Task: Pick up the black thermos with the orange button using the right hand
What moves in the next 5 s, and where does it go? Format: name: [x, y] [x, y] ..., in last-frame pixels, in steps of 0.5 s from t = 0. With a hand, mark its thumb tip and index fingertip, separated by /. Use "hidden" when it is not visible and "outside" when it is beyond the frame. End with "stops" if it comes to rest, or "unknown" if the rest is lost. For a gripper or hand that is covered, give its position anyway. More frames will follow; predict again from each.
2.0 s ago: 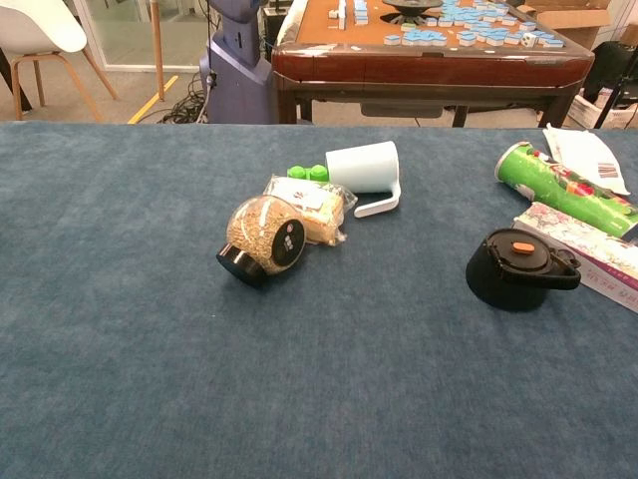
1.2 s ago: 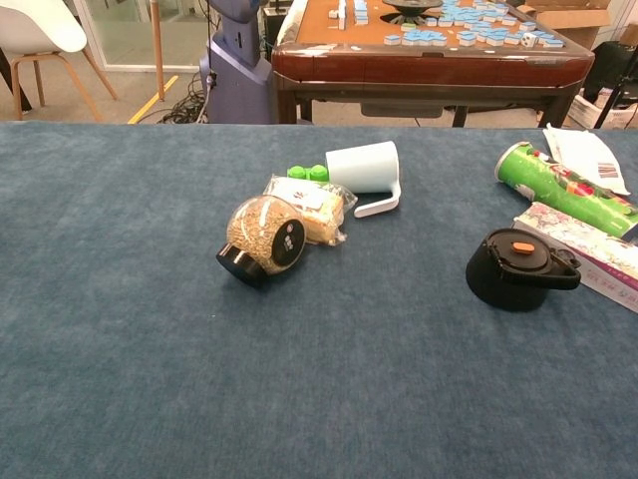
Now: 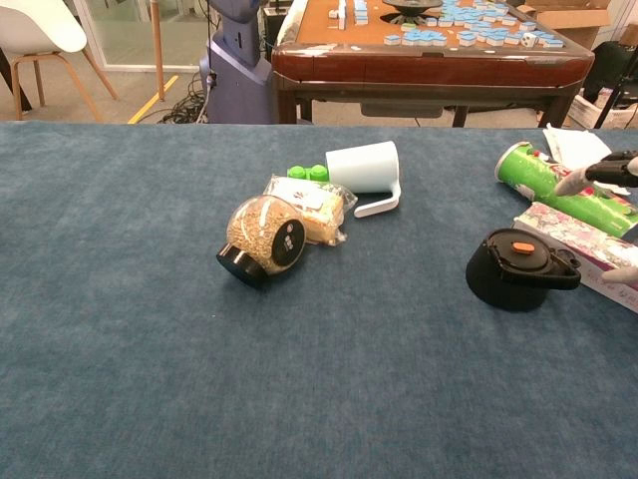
black kettle with orange button: [517, 269] [505, 267] [475, 253] [462, 250] [458, 249] [458, 249] [462, 249] [481, 249] [486, 250] stops
white five-fingered robot hand: [603, 277]/[556, 192] [543, 289]/[493, 207] [473, 269]/[431, 191] [434, 254]/[398, 177] [416, 253]/[379, 177] [398, 263]/[355, 189] [417, 268]/[370, 197] [464, 253]/[416, 177] [532, 250]/[478, 167] [555, 241]/[503, 164] [565, 255]/[511, 186]

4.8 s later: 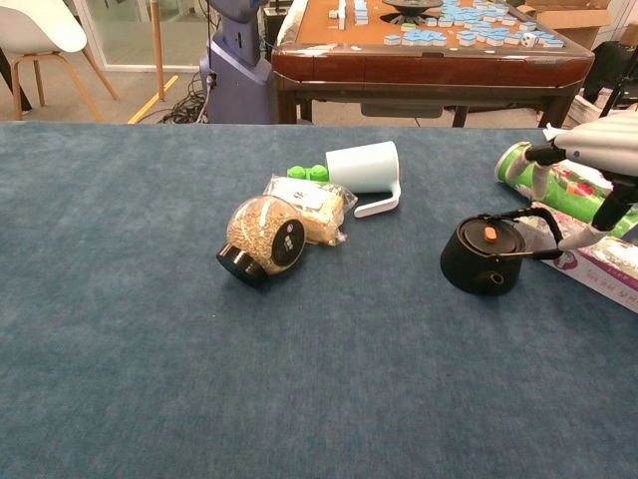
black kettle with orange button: [488, 252] [486, 258] [479, 264] [476, 266] [476, 266] [477, 268] [489, 273] [499, 279] [502, 282] [505, 284] [509, 287]
white five-fingered robot hand: [560, 245]/[508, 179] [573, 269]/[516, 198] [570, 303]/[503, 225] [556, 310]/[500, 243] [535, 307]/[495, 251] [547, 321]/[508, 266] [564, 324]/[524, 269] [579, 336]/[542, 282] [586, 347]/[551, 295] [597, 359]/[563, 312] [601, 368]/[581, 326]

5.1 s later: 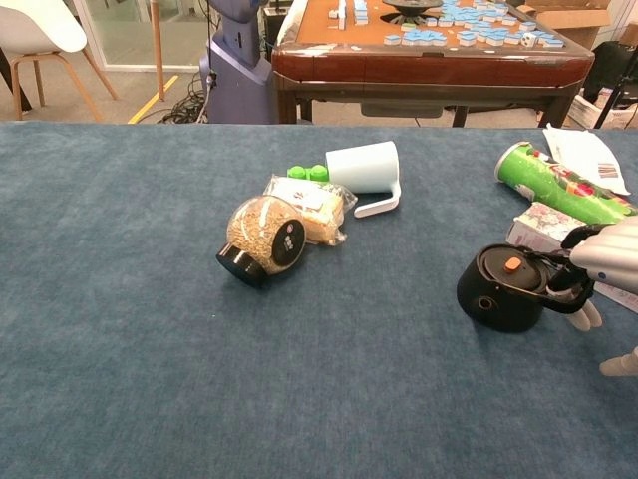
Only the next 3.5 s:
black kettle with orange button: [509, 287] [511, 286] [513, 281] [519, 265] [521, 243] [518, 228] [516, 232] [514, 238]
white five-fingered robot hand: [602, 369]/[585, 328] [558, 337]/[604, 286] [526, 305]/[587, 251] [497, 248]/[576, 217] [479, 197]/[567, 187] [474, 175]/[559, 168] [480, 177]/[555, 172] [478, 187]/[550, 180]

